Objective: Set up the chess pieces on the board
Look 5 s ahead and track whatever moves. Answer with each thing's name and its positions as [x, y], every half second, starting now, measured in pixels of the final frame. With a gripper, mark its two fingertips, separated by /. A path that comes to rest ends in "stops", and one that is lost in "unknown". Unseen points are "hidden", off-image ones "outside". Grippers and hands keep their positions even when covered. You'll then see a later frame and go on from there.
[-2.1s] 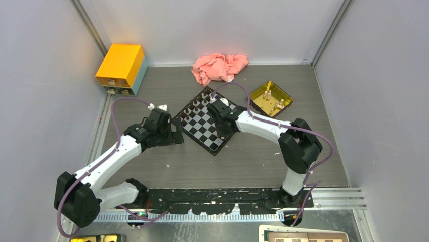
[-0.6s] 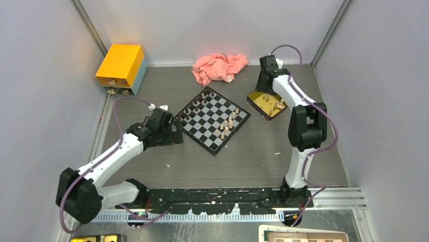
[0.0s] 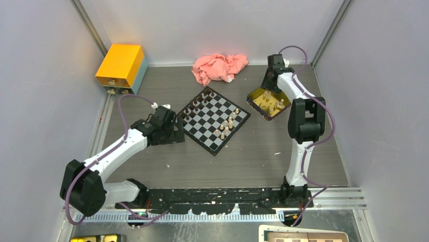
robot's right gripper: [266, 90]/[274, 92] [267, 90]/[273, 92] [268, 91]/[273, 93] [268, 93]/[272, 95] [268, 94]/[272, 96] [269, 95]/[272, 96] [270, 92]/[273, 93] [259, 89]/[262, 89] [225, 120]/[228, 120] [218, 138]/[222, 137] [216, 139]/[219, 138]

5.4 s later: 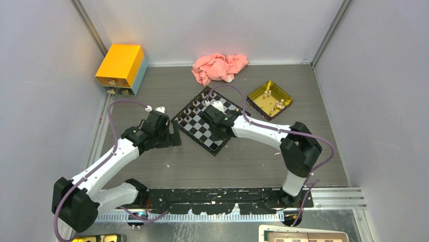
robot's right gripper: [217, 137]/[220, 137] [217, 139]/[220, 138] [217, 139]/[220, 138] [216, 140]/[222, 138] [219, 111]/[226, 110] [252, 90]/[261, 92] [261, 89]/[270, 92] [261, 90]/[270, 92] [264, 90]/[271, 92] stops

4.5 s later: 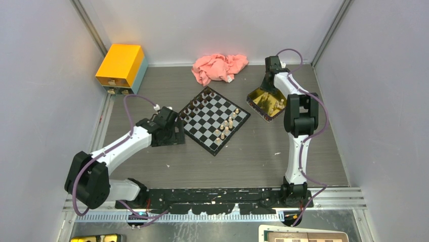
robot's right gripper: [265, 92]/[269, 93] [266, 91]/[268, 92] [268, 89]/[270, 89] [241, 98]/[244, 98] [216, 132]/[219, 132] [211, 145]/[213, 144] [212, 147]/[215, 146] [214, 144]/[216, 143] stops

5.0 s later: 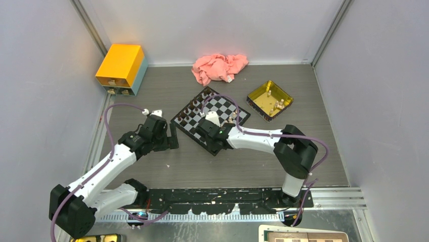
robot's right gripper: [212, 145]/[218, 143] [211, 125]/[217, 123] [251, 88]/[262, 90] [266, 87]/[275, 90] [266, 87]/[274, 90] [266, 89]/[272, 92] [267, 92]/[272, 94] [270, 93]/[271, 93] [269, 87]/[271, 88] [233, 92]/[235, 92] [210, 127]/[212, 126]

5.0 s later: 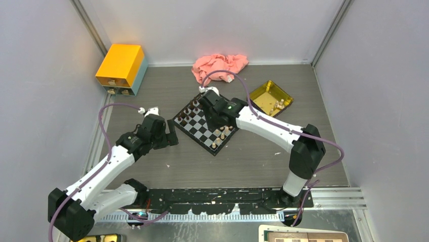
robot's right gripper: [210, 125]/[213, 125] [206, 136]/[208, 135] [206, 139]/[208, 138] [208, 139]/[210, 139] [208, 140]/[210, 140] [207, 141]/[211, 140] [202, 133]/[208, 130] [238, 89]/[246, 90] [269, 93]/[277, 96] [272, 98]/[280, 101] [274, 99]/[281, 103]

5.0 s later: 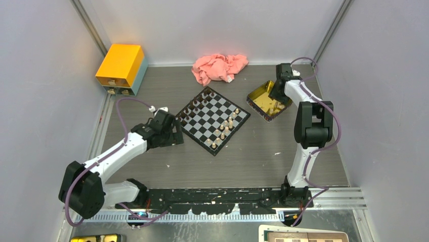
light wooden chess piece: [276, 105] [276, 105] [276, 105] [276, 105] [278, 102] [278, 98] [270, 97] [256, 97] [242, 96] [228, 96] [214, 96]
robot's left gripper: [162, 144]/[181, 140] [162, 144]/[181, 141] [161, 144]/[181, 141] [161, 144]/[181, 141] [162, 142]/[181, 139] [161, 141]/[181, 138] [161, 142]/[181, 138] [162, 142]/[181, 139] [173, 132]/[191, 129] [191, 119]/[208, 119] [199, 114]/[216, 116]
robot's right gripper: [274, 100]/[281, 103] [274, 102]/[279, 104] [275, 102]/[278, 103] [275, 102]/[277, 103] [276, 97]/[278, 98] [274, 94]/[276, 95] [268, 94]/[270, 94] [255, 90]/[257, 91] [231, 85]/[233, 86] [219, 88]/[221, 90] [211, 91]/[211, 93]

